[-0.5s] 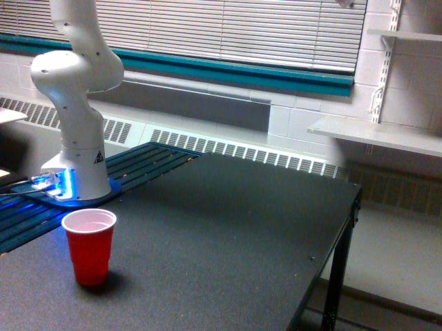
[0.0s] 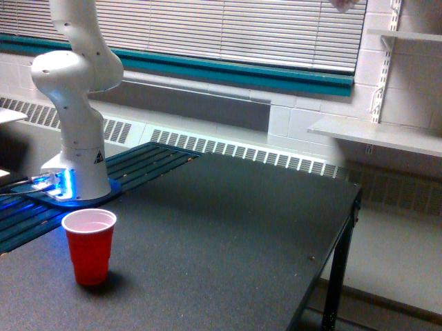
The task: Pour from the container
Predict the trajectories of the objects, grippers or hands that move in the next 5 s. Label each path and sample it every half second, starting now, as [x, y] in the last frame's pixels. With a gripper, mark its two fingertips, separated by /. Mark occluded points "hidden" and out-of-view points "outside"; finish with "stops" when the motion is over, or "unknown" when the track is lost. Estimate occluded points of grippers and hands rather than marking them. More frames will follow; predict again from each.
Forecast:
clear plastic container: [346, 1] [326, 19] [307, 36] [275, 67] [231, 97] [192, 119] [164, 135] [143, 147] [129, 157] [119, 167] [108, 172]
pink and white candies: [343, 3] [319, 28] [295, 52] [260, 84] [218, 111] [180, 130] [155, 143] [135, 151] [120, 159] [111, 165] [102, 168]
gripper: outside [333, 4]/[334, 5] [303, 38]/[305, 39] [269, 79]/[271, 79] [227, 103]/[230, 104] [188, 124]/[191, 124] [162, 139]/[165, 139] [139, 148]/[142, 149] [124, 156]/[128, 157] [118, 166]/[121, 167] [109, 169]/[113, 170]

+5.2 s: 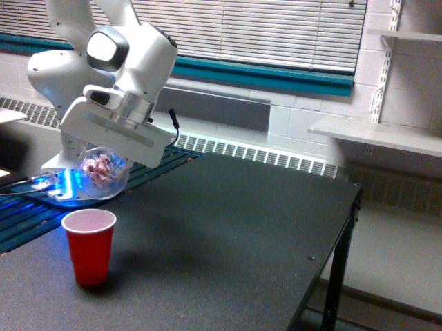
clear plastic container: [102, 172] [96, 179] [97, 187] [95, 187] [91, 185] [89, 185] [90, 188] [89, 189] [89, 191] [91, 189] [95, 184]
pink and white candies: [97, 169] [93, 174] [95, 183] [93, 184] [90, 181] [89, 183] [89, 189] [89, 195] [88, 201] hidden hidden
gripper: [104, 169]/[108, 170] [98, 174]/[102, 176] [98, 183]/[102, 185] [99, 184]/[102, 185] [93, 179]/[97, 181] [93, 179]/[97, 181] [92, 182]/[96, 184] [92, 183]/[96, 185] [92, 183]/[95, 185] [93, 183]/[96, 185] [96, 178]/[100, 180]

